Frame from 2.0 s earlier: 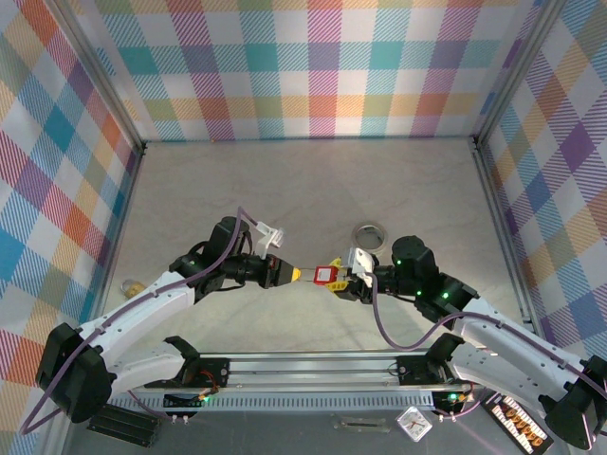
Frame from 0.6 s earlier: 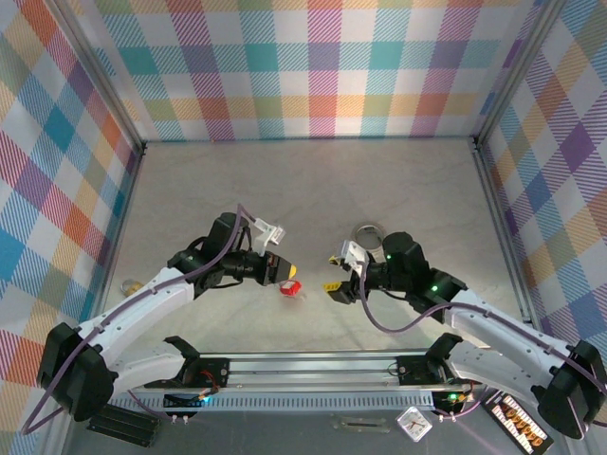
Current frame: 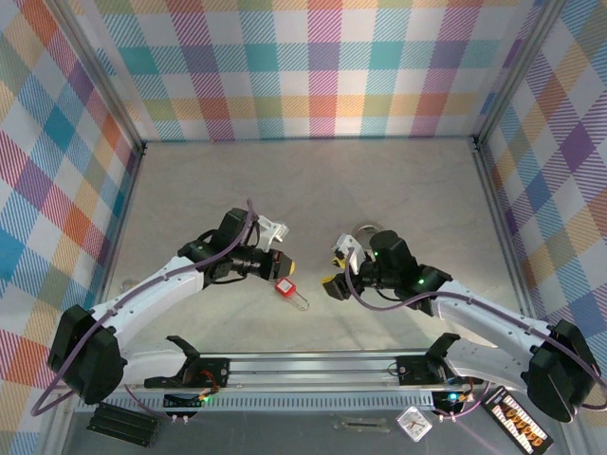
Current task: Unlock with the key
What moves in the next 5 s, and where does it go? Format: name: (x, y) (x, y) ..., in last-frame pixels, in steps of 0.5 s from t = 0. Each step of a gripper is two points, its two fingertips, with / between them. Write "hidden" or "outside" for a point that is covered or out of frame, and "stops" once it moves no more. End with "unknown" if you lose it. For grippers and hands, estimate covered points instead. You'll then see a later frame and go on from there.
red padlock: (289, 291) (289, 291) (289, 291) (289, 291) (289, 292) (286, 293) (292, 278) (289, 276) (292, 275) stops
robot's left gripper: (293, 267)/(293, 267) (275, 268)/(292, 271) (271, 288)/(291, 285) (273, 294)/(297, 284) (277, 291)/(298, 283) (279, 291)/(290, 289) (289, 271)/(300, 269) (285, 272)/(297, 270) (287, 269)/(298, 270) (293, 273)/(304, 274) (290, 261)/(315, 262)
robot's right gripper: (322, 281)/(332, 264) (324, 283)/(338, 273) (331, 284)/(347, 272) (339, 290)/(356, 277) (341, 295)/(358, 282) (339, 298)/(355, 286) (320, 302)/(329, 297) (319, 291)/(328, 288) (341, 286)/(352, 282) (349, 290)/(361, 287) (351, 292)/(368, 288)

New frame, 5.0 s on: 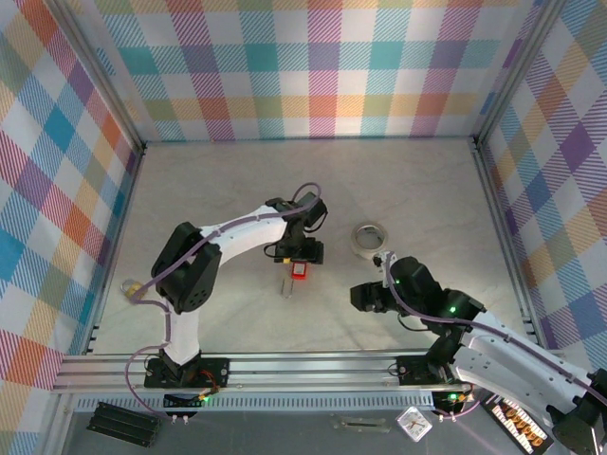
robot's left gripper: (290, 261)/(315, 262) (229, 212)/(265, 205) (193, 229)/(230, 226) (207, 239)/(243, 238) (220, 242)/(255, 241) (225, 243)/(259, 241) (229, 237)/(262, 235) (242, 235)/(274, 233) (248, 234)/(279, 232) stops
robot's right gripper: (351, 293)/(368, 289) (354, 286)/(378, 278) (385, 273)/(417, 268) (405, 272)/(442, 277) (424, 264)/(455, 282) (437, 265)/(460, 288) (442, 263)/(462, 288) (444, 272)/(464, 297) (451, 280)/(465, 296) (449, 293)/(458, 304) (449, 293)/(453, 300)

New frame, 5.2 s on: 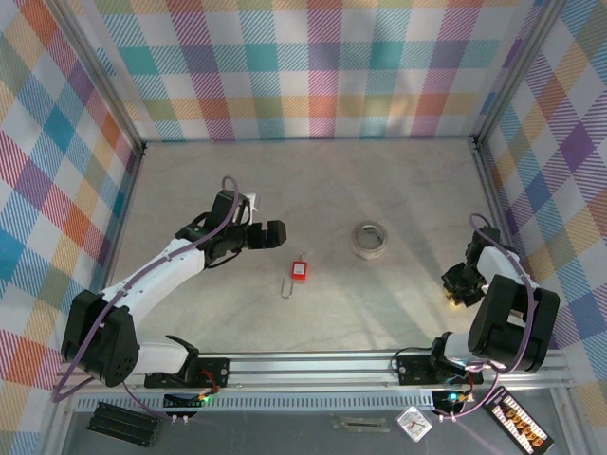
small silver keys: (451, 299) (449, 298) (448, 297) (446, 297) (444, 297) (441, 297) (442, 293) hidden hidden hidden (311, 237)
robot's left gripper: (251, 234)/(281, 232) (251, 235)/(281, 233) (253, 236)/(283, 234) (254, 236)/(283, 234) (254, 236)/(283, 234) (254, 236)/(284, 235) (258, 236)/(286, 235) (282, 231)/(305, 229) (310, 229)/(321, 206) (324, 245)/(331, 216) (324, 247)/(329, 218)
robot's right gripper: (450, 295)/(453, 298) (449, 295)/(450, 295) (442, 287)/(448, 296) (438, 289)/(446, 302) (442, 293)/(448, 303) (447, 294)/(448, 295) (446, 286)/(447, 287) (435, 265)/(436, 266) (377, 231)/(377, 231) (336, 224)/(336, 224) (314, 238)/(314, 238)

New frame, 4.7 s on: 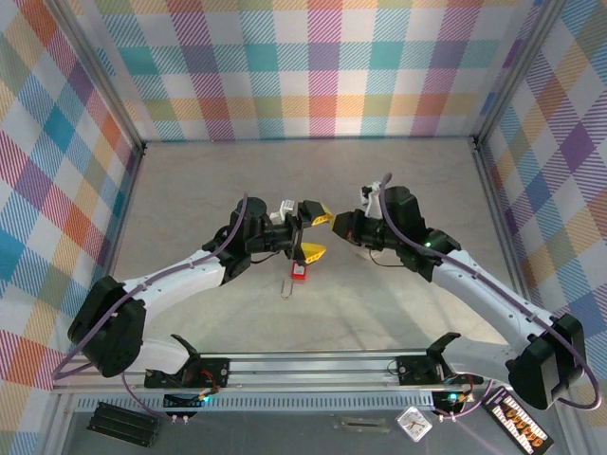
small silver keys: hidden (311, 237) (308, 240) (308, 242) (307, 242) (296, 227) (296, 208) (295, 203) (293, 204) (296, 207) (298, 215)
robot's left gripper: (325, 247)/(332, 217) (322, 245)/(326, 218) (317, 236)/(319, 220) (315, 229)/(316, 224) (314, 231)/(314, 231) (296, 216)/(296, 215) (297, 190)/(297, 190) (295, 189)/(295, 189) (294, 190)/(294, 190) (291, 200)/(295, 191) (291, 220)/(297, 202)
robot's right gripper: (330, 225)/(331, 225) (313, 240)/(313, 240) (311, 248)/(312, 248) (310, 250)/(311, 250) (310, 252)/(311, 252) (299, 238)/(315, 240) (303, 209)/(312, 214) (298, 209)/(302, 212) (296, 209)/(297, 210) (295, 212)/(295, 213) (302, 217)/(303, 217)

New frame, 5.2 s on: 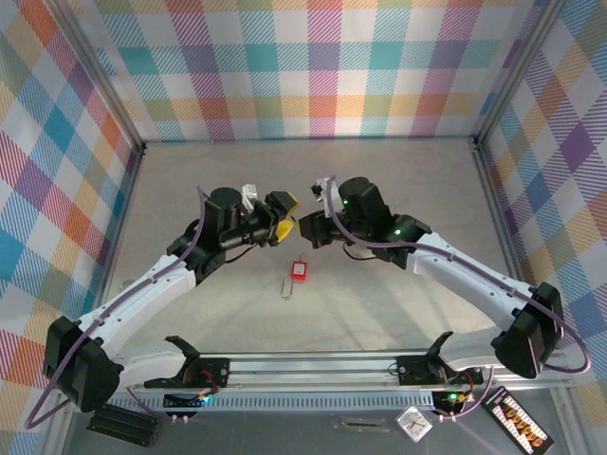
small silver keys: (294, 220) hidden hidden hidden (289, 228) (282, 223) (280, 218) (278, 220) (281, 223) (294, 232) (306, 240)
robot's left gripper: (292, 222)/(298, 203) (295, 225)/(299, 213) (297, 227)/(297, 225) (295, 229)/(296, 228) (289, 217)/(289, 217) (281, 207)/(281, 207) (280, 205)/(280, 205) (280, 204)/(280, 204) (278, 210)/(280, 206) (229, 230)/(249, 204) (157, 270)/(183, 242)
robot's right gripper: (297, 225)/(298, 225) (292, 234)/(292, 234) (291, 237)/(292, 236) (290, 242)/(296, 235) (300, 227)/(316, 224) (284, 223)/(289, 228) (279, 221)/(280, 224) (277, 224)/(277, 225) (279, 227)/(279, 227) (293, 234)/(294, 234) (311, 251)/(311, 251)

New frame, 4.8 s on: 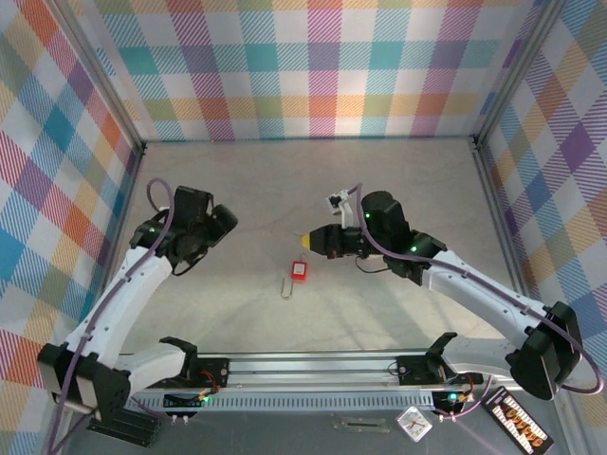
small silver keys: (300, 236) (315, 245) (321, 248) (323, 250) (323, 251) (320, 251) (304, 254) (274, 253) (255, 253) stops
brass padlock: hidden (134, 290) (134, 290) (134, 290) (135, 288) (151, 282) (182, 265) (212, 255) (232, 251) (239, 247) (241, 246)
robot's left gripper: (200, 247)/(227, 222) (137, 281)/(161, 252) (125, 297)/(144, 272) (127, 304)/(142, 281) (132, 299)/(144, 281) (138, 295)/(145, 281) (178, 269)/(182, 255) (213, 258)/(216, 244) (236, 253)/(239, 239) (241, 250)/(244, 236) (241, 250)/(243, 236)
robot's right gripper: (303, 241)/(304, 241) (319, 253)/(319, 253) (327, 252)/(327, 252) (328, 256)/(328, 256) (328, 256)/(329, 256) (328, 255)/(328, 254) (317, 255)/(317, 255) (282, 258)/(282, 258) (256, 258)/(257, 258) stops

